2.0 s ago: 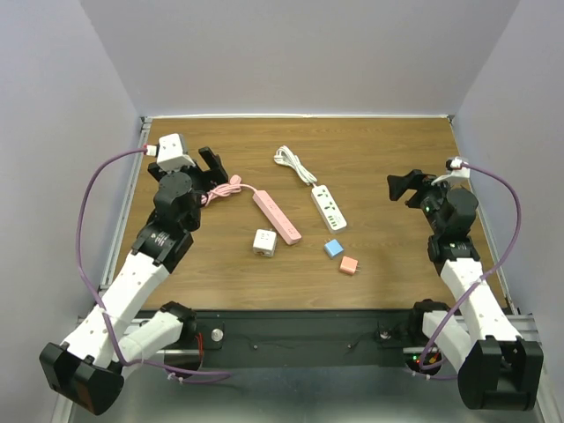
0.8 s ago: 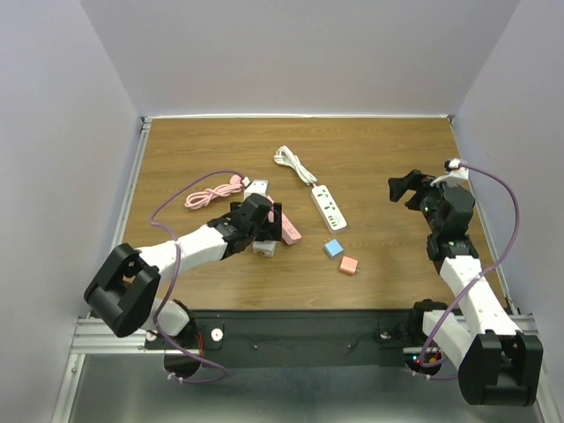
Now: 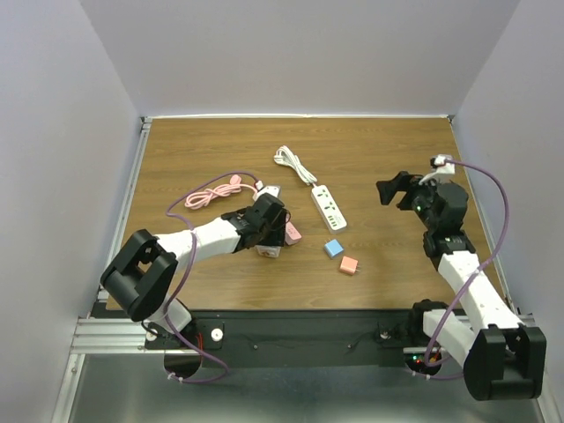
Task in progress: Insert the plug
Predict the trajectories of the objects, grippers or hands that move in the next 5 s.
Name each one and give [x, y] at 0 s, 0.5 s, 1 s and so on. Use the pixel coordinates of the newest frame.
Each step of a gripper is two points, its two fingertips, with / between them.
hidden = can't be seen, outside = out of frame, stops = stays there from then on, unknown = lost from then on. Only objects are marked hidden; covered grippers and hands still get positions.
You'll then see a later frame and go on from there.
white cube adapter: [269, 244] [290, 216] [302, 186] [312, 185] [318, 186] [321, 188] [332, 192] [326, 212] [324, 222] [318, 226] [304, 232]
pink power strip: [277, 217] [279, 216] [279, 216] [279, 216] [279, 216] [279, 216] [279, 216] [279, 216] [281, 214] [286, 217] [292, 236]
robot's left gripper: [263, 237]/[282, 239] [289, 205]/[306, 199] [294, 182]/[306, 171] [302, 186]/[312, 174] [310, 187]/[318, 175] [309, 189]/[317, 177] [285, 193]/[297, 176] [267, 216]/[289, 203] [271, 225]/[288, 217] [284, 220]/[289, 219] [287, 242]/[293, 242]
robot's right gripper: [377, 181]/[402, 182] [341, 185]/[363, 181] [311, 194]/[332, 187] [304, 195]/[326, 189] [304, 192]/[323, 186] [305, 192]/[323, 186] [321, 195]/[339, 190] [320, 218]/[338, 211] [319, 229]/[336, 219] [311, 235]/[325, 222] [302, 241]/[313, 226]

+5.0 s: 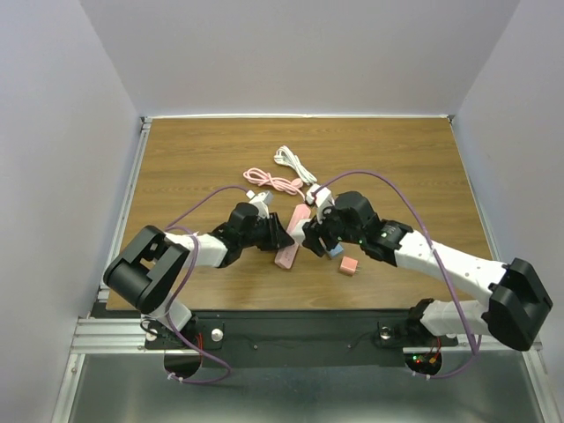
white cube adapter: [304, 233] [308, 224] [306, 223] [303, 224] [302, 223] [301, 221] [301, 219] stops
robot's left gripper: [287, 242]/[293, 241] [280, 242]/[294, 242] [276, 240]/[289, 239] [281, 237]/[283, 236] stops
robot's right gripper: [302, 242]/[314, 227] [305, 233]/[317, 219] [307, 233]/[318, 219] [300, 233]/[310, 219] [298, 230]/[307, 216] stops

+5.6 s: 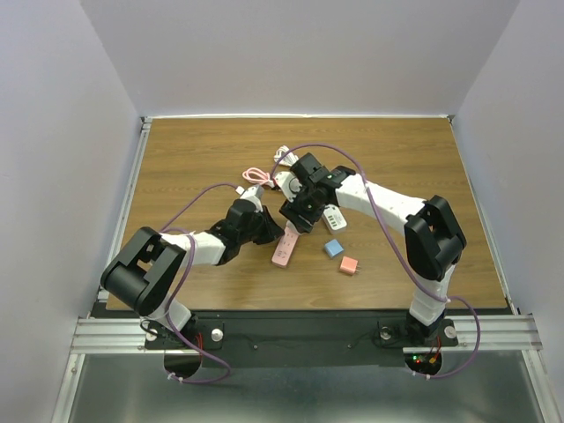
white cube adapter: [297, 217] [296, 217] [296, 217] [295, 217] [294, 217] [294, 217] [294, 217] [294, 216] [296, 211] [301, 211] [310, 216]
pink power strip: [289, 236] [289, 236] [289, 236] [289, 236] [289, 236] [289, 236] [289, 236] [289, 235] [292, 228] [295, 227] [303, 229]
robot's left gripper: [283, 233]/[283, 233] [283, 233]/[283, 233] [283, 232]/[284, 232] [284, 232]/[284, 232] [284, 232]/[284, 232] [283, 232]/[284, 232] [275, 246]/[284, 244] [278, 248]/[287, 247] [280, 239]/[289, 238] [281, 237]/[291, 235] [288, 231]/[301, 230]
robot's right gripper: [298, 231]/[306, 217] [298, 232]/[306, 217] [298, 233]/[305, 217] [297, 231]/[304, 216] [293, 231]/[300, 216] [292, 231]/[299, 216] [291, 231]/[298, 216] [292, 228]/[300, 213] [294, 218]/[303, 204] [297, 218]/[308, 204] [299, 199]/[319, 181]

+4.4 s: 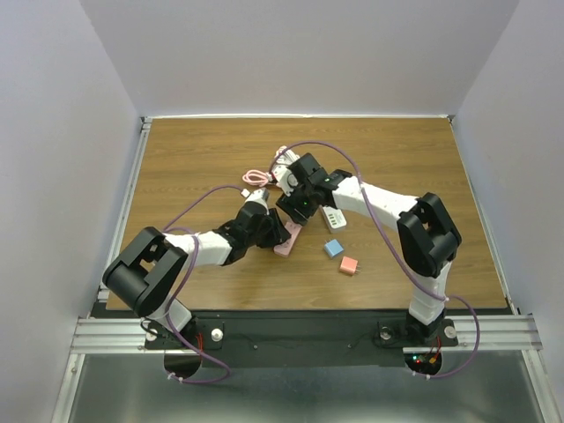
white cube adapter: [300, 211] [309, 215] [313, 214] stops
robot's left gripper: [281, 238]/[290, 236] [288, 233]/[300, 231] [293, 232]/[312, 234] [317, 237]/[336, 246] [319, 239]/[337, 253] [327, 243]/[343, 258] [316, 241]/[337, 252] [315, 257]/[336, 266] [322, 254]/[343, 262] [325, 252]/[342, 258] [304, 244]/[322, 249]
robot's right gripper: [296, 218]/[306, 204] [297, 201]/[316, 184] [331, 194]/[360, 184] [349, 186]/[380, 182] [349, 185]/[380, 180] [350, 186]/[381, 182] [349, 188]/[380, 184] [348, 188]/[379, 184] [349, 190]/[379, 186] [349, 191]/[379, 187] [345, 190]/[375, 186]

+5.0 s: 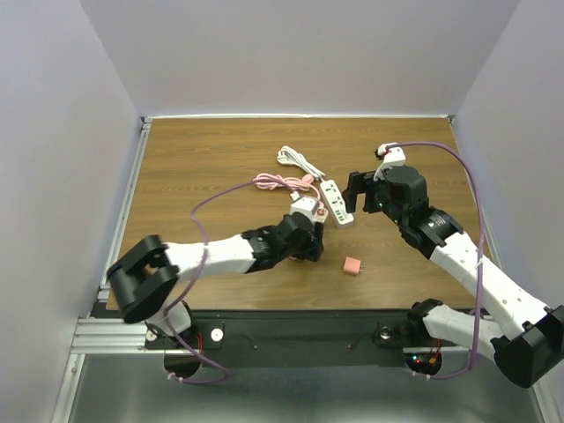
white cube adapter: [316, 216] [316, 216] [316, 216] [316, 216] [316, 216] [316, 216] [316, 214] [316, 212] [323, 211] [330, 214] [330, 215]
blue plug: hidden [308, 211] [307, 207] [307, 206] [310, 203] [317, 199] [322, 212] [327, 229] [331, 233] [335, 238] [338, 246]
pink power strip: [304, 229] [304, 229] [304, 229] [304, 229] [304, 229] [304, 229] [307, 229] [310, 229] [319, 229] [330, 232] [331, 233]
robot's left gripper: [304, 243]/[322, 249] [294, 214]/[313, 218] [295, 209]/[314, 213] [296, 208]/[315, 213] [296, 207]/[314, 211] [279, 221]/[302, 225] [283, 239]/[296, 240] [299, 241]/[299, 241] [311, 242]/[311, 242] [325, 251]/[325, 251] [326, 252]/[326, 252]
robot's right gripper: [345, 190]/[375, 186] [316, 194]/[337, 192] [307, 205]/[324, 207] [306, 205]/[314, 206] [304, 203]/[307, 203] [315, 195]/[320, 195] [321, 217]/[327, 217] [324, 229]/[329, 230] [327, 228]/[333, 229] [330, 234]/[337, 234] [334, 241]/[341, 242]

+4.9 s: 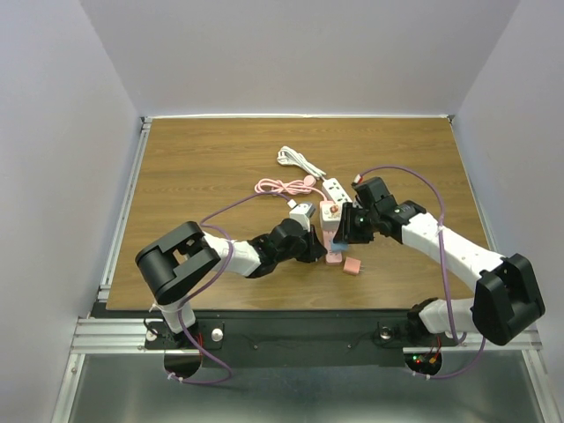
white cube adapter: [330, 215] [330, 215] [330, 215] [330, 215] [330, 215] [330, 216] [329, 215] [293, 195] [273, 188] stops
blue plug: [338, 245] [338, 249] [337, 250] [335, 249] [333, 250] [332, 251] [331, 250] [300, 228] [279, 217] [275, 215] [275, 215]
pink power strip: [331, 233] [331, 233] [331, 233] [331, 233] [331, 233] [331, 233] [329, 233] [296, 212] [277, 204] stops
robot's left gripper: [326, 252]/[326, 252] [327, 252]/[327, 252] [327, 252]/[327, 252] [326, 251]/[326, 251] [311, 254]/[311, 254] [309, 252]/[309, 252] [307, 247]/[307, 247] [282, 241]/[282, 241] [271, 247]/[274, 246] [270, 252]/[278, 251] [322, 256]/[332, 258]
robot's right gripper: [334, 240]/[341, 241] [334, 245]/[341, 245] [332, 246]/[340, 246] [328, 246]/[336, 245] [327, 246]/[335, 245] [327, 248]/[335, 247] [325, 247]/[334, 246] [293, 224]/[301, 222] [263, 216]/[278, 211] [265, 202]/[290, 194] [330, 222]/[358, 222]

